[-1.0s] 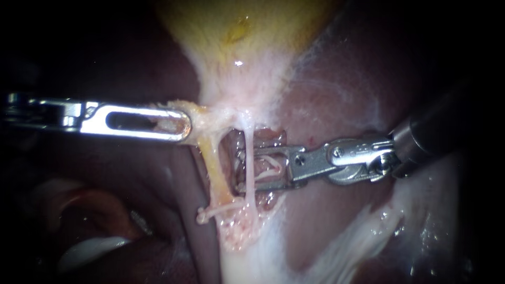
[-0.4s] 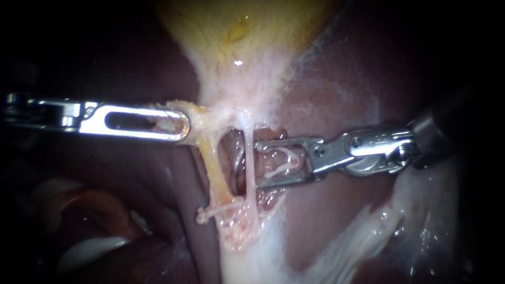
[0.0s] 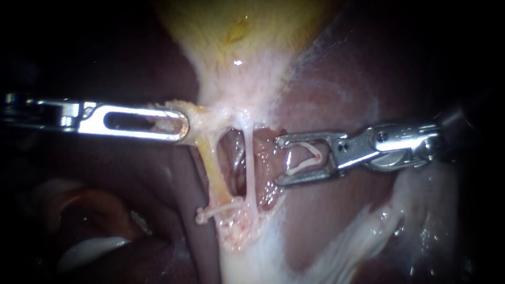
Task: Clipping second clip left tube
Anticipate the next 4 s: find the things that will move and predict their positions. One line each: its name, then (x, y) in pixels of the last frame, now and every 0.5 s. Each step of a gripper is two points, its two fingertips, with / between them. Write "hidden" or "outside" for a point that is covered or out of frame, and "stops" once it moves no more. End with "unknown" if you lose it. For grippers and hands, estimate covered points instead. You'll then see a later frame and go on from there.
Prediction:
white surgical clip: (301, 159) (282, 171) (271, 174) (265, 179) (254, 187) (239, 195) (223, 202) (214, 205) (211, 204)
right gripper: (276, 141)/(279, 182) (257, 151)/(258, 196) (246, 155)/(245, 199) (241, 161)/(239, 204) (230, 169)/(227, 211) (216, 179)/(211, 220) (199, 187)/(196, 227) (189, 196)/(189, 223) (186, 203)/(186, 214)

